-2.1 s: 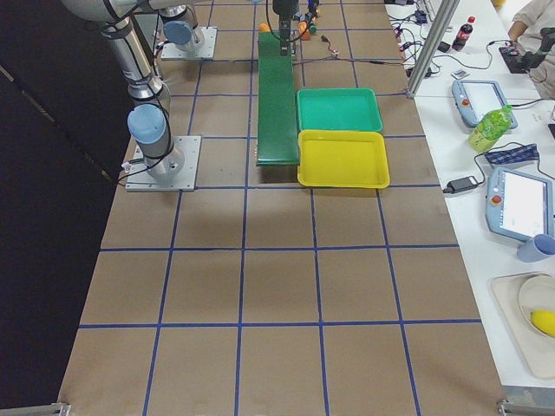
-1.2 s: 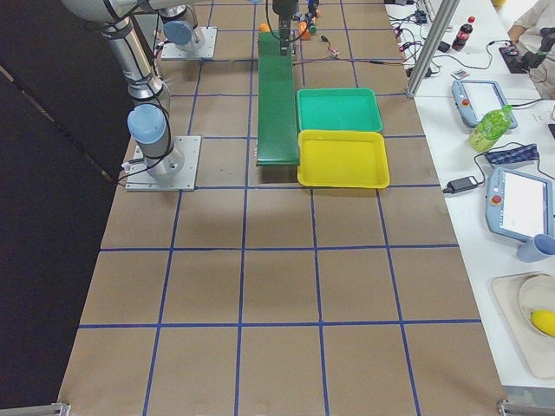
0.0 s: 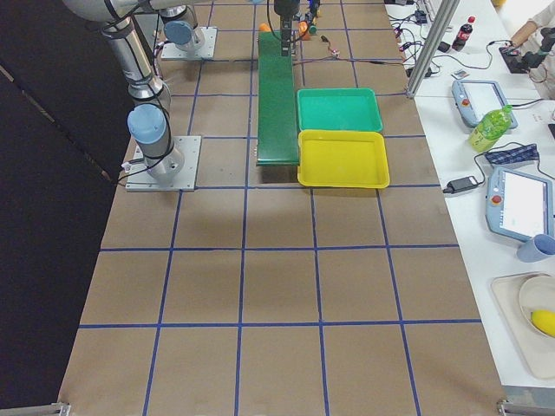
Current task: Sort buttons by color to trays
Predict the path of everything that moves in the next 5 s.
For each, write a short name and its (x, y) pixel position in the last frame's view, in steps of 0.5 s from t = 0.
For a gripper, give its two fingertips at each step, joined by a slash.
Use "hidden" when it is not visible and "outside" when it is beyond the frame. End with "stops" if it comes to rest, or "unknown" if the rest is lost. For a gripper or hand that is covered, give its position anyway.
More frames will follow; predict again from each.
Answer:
robot's left gripper: outside/(278, 0) outside/(282, 3) outside/(291, 1) (301, 0)/(306, 10) (307, 10)/(309, 20) (308, 17)/(310, 27) (307, 20)/(309, 30) (306, 23)/(308, 32) (306, 24)/(308, 33) stops

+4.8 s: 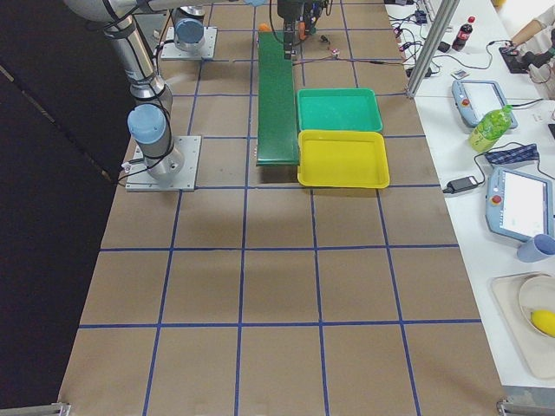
orange cylinder with white print: (303, 30) (302, 23) (301, 17) (289, 23) (276, 30) (275, 32) (275, 35) (275, 38) (275, 39) stops
robot's left gripper: (303, 27)/(305, 36) (305, 22)/(307, 31) (303, 12)/(305, 22) (289, 15)/(290, 25) (276, 23)/(276, 33) (276, 26)/(275, 35) (277, 27)/(276, 37) (283, 10)/(283, 21) outside/(285, 6) (273, 11)/(278, 20) (268, 20)/(273, 29)

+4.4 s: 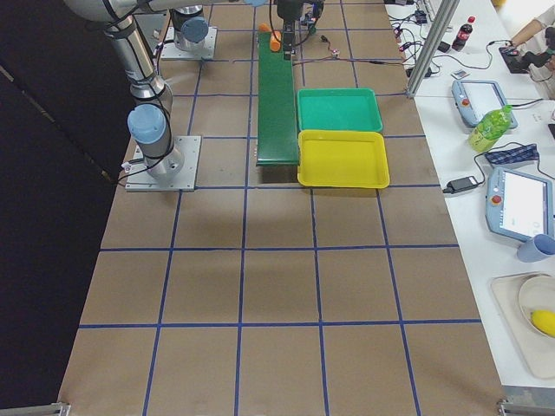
orange cylinder with white print: (275, 41) (275, 43) (275, 45) (276, 48) (276, 50) (276, 52) (276, 54) (276, 56) (276, 58) (276, 61) (276, 63)
robot's left gripper: (275, 7)/(280, 16) (268, 19)/(274, 28) (267, 23)/(273, 31) (266, 23)/(273, 32) (266, 25)/(273, 33) (265, 26)/(273, 35) (265, 27)/(272, 35) (265, 27)/(272, 36) (266, 28)/(272, 36) (273, 16)/(279, 24) (284, 7)/(288, 16)

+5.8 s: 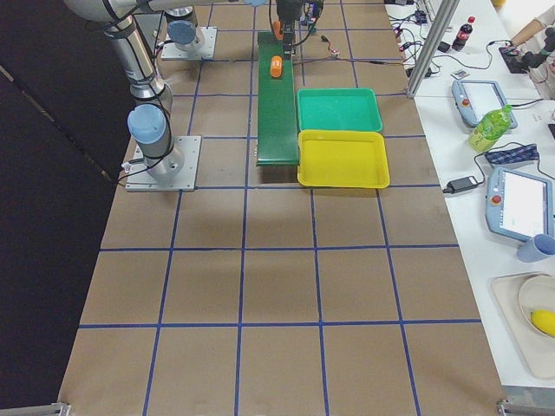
orange cylinder with white print: (276, 67) (276, 69) (276, 72) (277, 75) (277, 77) (277, 80) (277, 83) (277, 85) (277, 88) (277, 91) (277, 94)
plain orange cylinder: (278, 29) (278, 34) (278, 38) (278, 42) (277, 45) (277, 47) (278, 50) (278, 52) (278, 55) (278, 57) hidden
robot's left gripper: (280, 25)/(282, 35) (279, 26)/(280, 37) (285, 6)/(287, 17) outside/(291, 5) (293, 1)/(291, 9) (296, 8)/(292, 16) (296, 16)/(292, 22) (293, 14)/(292, 17) (291, 9)/(292, 12) (283, 23)/(284, 27) (276, 29)/(278, 34)

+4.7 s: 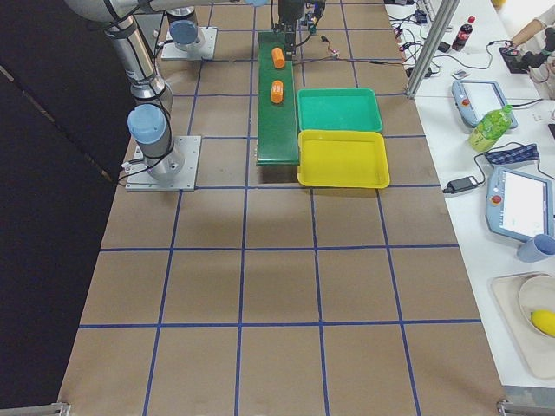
orange cylinder with white print: (277, 92) (277, 95) (277, 98) (277, 101) (277, 104) (277, 107) (277, 109) (277, 113) (277, 116) (277, 119) (278, 122)
plain orange cylinder: (278, 58) hidden hidden hidden hidden hidden hidden (278, 77) (279, 79) (279, 81) (279, 84)
green push button: (279, 33) hidden hidden hidden hidden (279, 47) (279, 49) hidden hidden hidden hidden
robot's left gripper: (280, 27)/(281, 31) (277, 24)/(280, 33) (294, 4)/(297, 13) outside/(307, 3) outside/(320, 7) (316, 7)/(320, 16) (311, 9)/(316, 17) (310, 9)/(313, 13) (308, 2)/(310, 6) (288, 15)/(287, 20) (279, 27)/(278, 32)
robot's right gripper: (290, 44)/(289, 60) (287, 58)/(286, 73) (279, 87)/(276, 100) (276, 96)/(274, 109) (278, 103)/(282, 118) (280, 127)/(291, 144) (276, 144)/(297, 156) (283, 126)/(307, 130) (279, 102)/(302, 101) (273, 92)/(295, 91) (271, 86)/(293, 85)

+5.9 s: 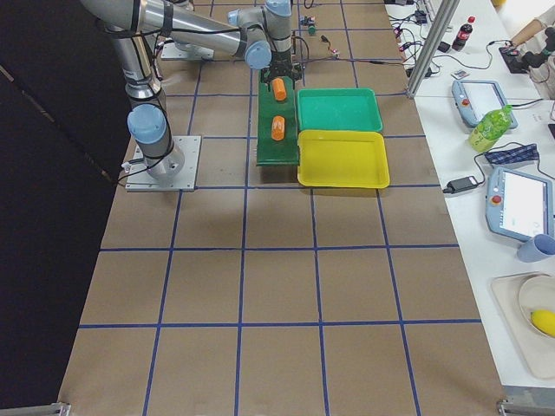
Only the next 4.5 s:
orange cylinder with white print: (278, 128) (278, 132) (278, 135) (278, 139) (278, 143) (278, 147) (279, 151) (277, 168) (274, 186) (272, 199)
plain orange cylinder: (279, 89) (280, 92) (280, 96) (280, 99) (280, 102) (280, 105) (280, 108) (280, 111) (280, 115) (280, 117)
green push button: hidden hidden (280, 68) (280, 70) (281, 73) (281, 76) (281, 79) (281, 81) (281, 84) (281, 86)
yellow push button: hidden hidden (284, 41) (284, 43) (284, 45) (284, 48) (284, 50) (284, 52) stops
yellow push button: (307, 21) (307, 21) (307, 21) (307, 19) (308, 17) (308, 15) (301, 13) (292, 21) (284, 29) (277, 36)
robot's left gripper: (289, 18)/(286, 28) outside/(297, 9) (302, 2)/(300, 12) (303, 13)/(300, 21) (303, 18)/(301, 24) (305, 14)/(303, 18) (297, 13)/(297, 17) (279, 26)/(279, 30) (269, 32)/(270, 36) (276, 18)/(278, 28)
robot's right gripper: (270, 91)/(293, 89) (267, 100)/(290, 98) (257, 112)/(280, 111) (257, 113)/(279, 112) (257, 111)/(280, 111) (258, 106)/(278, 111) (262, 99)/(274, 112) (267, 97)/(269, 113) stops

